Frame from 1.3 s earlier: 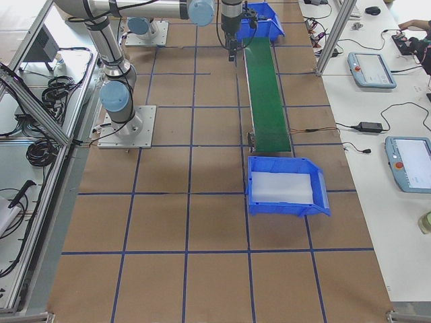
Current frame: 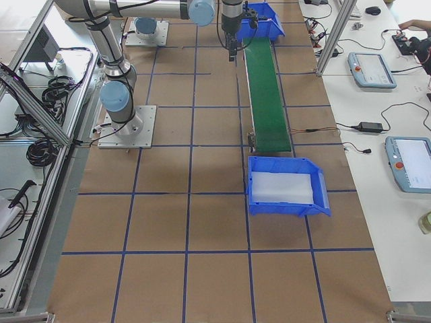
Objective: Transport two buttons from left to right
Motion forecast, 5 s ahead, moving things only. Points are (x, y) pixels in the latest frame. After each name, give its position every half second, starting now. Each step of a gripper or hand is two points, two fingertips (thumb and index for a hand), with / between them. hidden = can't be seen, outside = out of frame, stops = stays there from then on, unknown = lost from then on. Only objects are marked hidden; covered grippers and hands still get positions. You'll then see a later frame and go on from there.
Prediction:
robot's left gripper: outside outside/(260, 2) (263, 2)/(263, 10) (265, 8)/(263, 15) (267, 12)/(265, 19) (267, 16)/(264, 23) (266, 18)/(262, 25) (265, 20)/(262, 27) (265, 23)/(263, 26) (266, 19)/(264, 22) (262, 7)/(261, 10)

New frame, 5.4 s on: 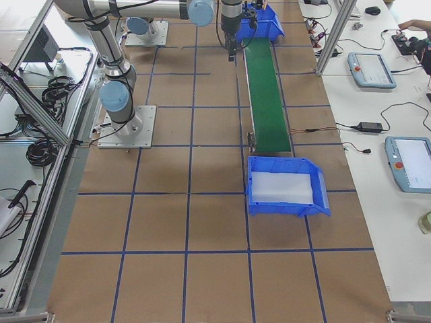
yellow push button: (259, 6) (258, 21) (259, 35) (259, 46) (259, 48) (259, 50) (260, 52) (260, 53) (260, 54) stops
robot's left gripper: (258, 7)/(258, 10) (256, 23)/(257, 27) (259, 35)/(260, 39) (260, 40)/(261, 45) (264, 25)/(265, 35) (264, 5)/(266, 14) (263, 9)/(265, 17) (264, 18)/(265, 24) (265, 21)/(265, 27) stops

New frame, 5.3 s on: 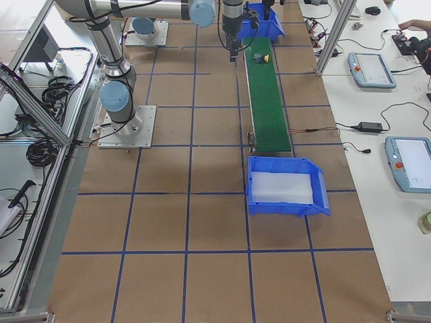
yellow push button: (261, 58) (261, 60) (262, 61) (262, 63) (262, 65) (263, 66) (263, 68) (263, 69) (263, 71) stops
robot's left gripper: (264, 21)/(264, 27) (264, 22)/(264, 28) (264, 23)/(263, 28) (262, 23)/(262, 26) (259, 9)/(259, 13) outside/(254, 4) (257, 15)/(258, 19) (263, 33)/(264, 37) (263, 35)/(265, 41) (260, 13)/(263, 21) outside
robot's right gripper: (229, 48)/(232, 61) (229, 48)/(232, 61) (229, 47)/(232, 60) (228, 47)/(232, 60) (233, 52)/(235, 65) (242, 56)/(242, 69) (249, 56)/(248, 69) (252, 57)/(251, 69) (258, 58)/(257, 69) (263, 61)/(261, 72) (263, 65)/(261, 75)

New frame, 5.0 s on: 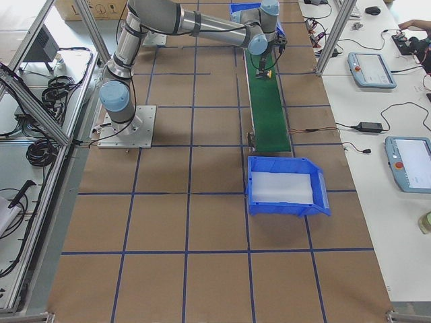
yellow push button: (263, 74) (264, 75) (265, 76) (267, 79) (270, 93) (270, 111) (266, 139) (270, 160) (277, 171) (278, 174) (276, 178)
human hand: (403, 29)/(399, 28) (390, 22)/(385, 19) (377, 15)/(370, 11) (375, 13)/(368, 7) outside outside (386, 11)/(378, 3) (392, 16)/(385, 11) (400, 25)/(396, 23) (400, 28)/(396, 27) (388, 21)/(383, 18)
robot's right gripper: (263, 65)/(261, 75) (262, 67)/(260, 77) (261, 72)/(261, 78) (263, 75)/(264, 80) (266, 84)/(268, 89) (264, 109)/(267, 115) (259, 136)/(262, 143) (263, 159)/(267, 166) (273, 167)/(276, 175) (272, 171)/(276, 179) (269, 178)/(272, 186)

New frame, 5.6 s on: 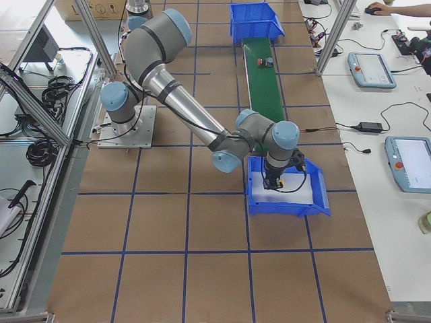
red push button: (265, 62) (265, 64) (266, 65) (266, 66) (266, 68) (267, 70) (267, 71) (267, 73) (268, 75) (268, 77) (269, 79)
human hand: (374, 13)/(367, 9) (374, 13)/(367, 9) (374, 13)/(367, 9) (374, 13)/(367, 9) (374, 13)/(367, 9) (374, 13)/(367, 9) (374, 13)/(367, 9) (374, 13)/(367, 9) (374, 13)/(367, 9) (374, 13)/(368, 9) (383, 13)/(377, 6)
robot's right gripper: (268, 180)/(271, 188) (269, 181)/(271, 189) (269, 181)/(272, 190) (269, 179)/(273, 190) (270, 171)/(274, 182) (275, 142)/(280, 153) (281, 104)/(286, 113) (276, 86)/(281, 95) (276, 78)/(277, 87) (278, 71)/(279, 81) (276, 72)/(277, 81)

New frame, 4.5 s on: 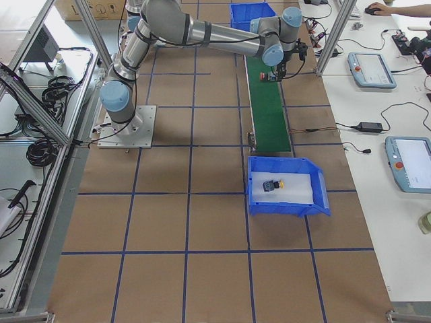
red push button: (268, 77) (269, 79) (269, 81) (270, 83) (273, 90) (275, 115) (272, 148) (273, 170) (279, 179) (286, 184) (292, 188)
human hand: (374, 13)/(367, 9) (383, 13)/(376, 6) (391, 19)/(385, 13) (398, 26)/(394, 23) (403, 30)/(399, 28) stops
robot's right gripper: (278, 71)/(279, 81) (276, 72)/(277, 81) (273, 73)/(274, 81) (273, 75)/(274, 83) (279, 85)/(280, 90) (283, 106)/(286, 113) (279, 141)/(283, 149) (278, 163)/(282, 172) (290, 175)/(294, 184) (296, 179)/(300, 187) (298, 182)/(302, 190)

